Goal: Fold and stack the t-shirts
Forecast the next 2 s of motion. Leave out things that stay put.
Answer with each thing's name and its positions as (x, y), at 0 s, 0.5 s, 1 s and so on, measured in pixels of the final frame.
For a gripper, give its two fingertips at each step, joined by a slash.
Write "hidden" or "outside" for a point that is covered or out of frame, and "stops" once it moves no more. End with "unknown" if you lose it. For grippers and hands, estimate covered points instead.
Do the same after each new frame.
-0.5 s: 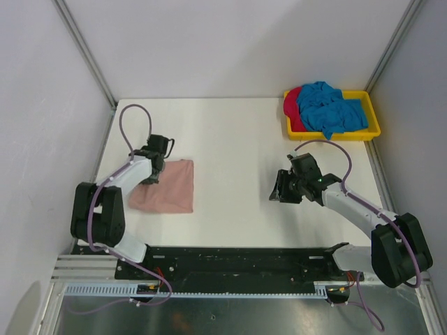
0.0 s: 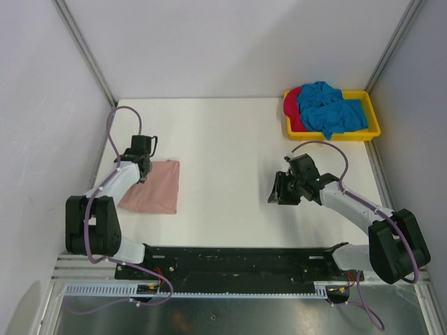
folded pink t-shirt: (150, 187) (145, 187) (141, 186) (137, 187) (135, 187)
robot's left gripper: (126, 179)/(126, 179) (118, 179)/(118, 179) (115, 175)/(115, 175) (97, 169)/(121, 172) (148, 157)/(173, 157)

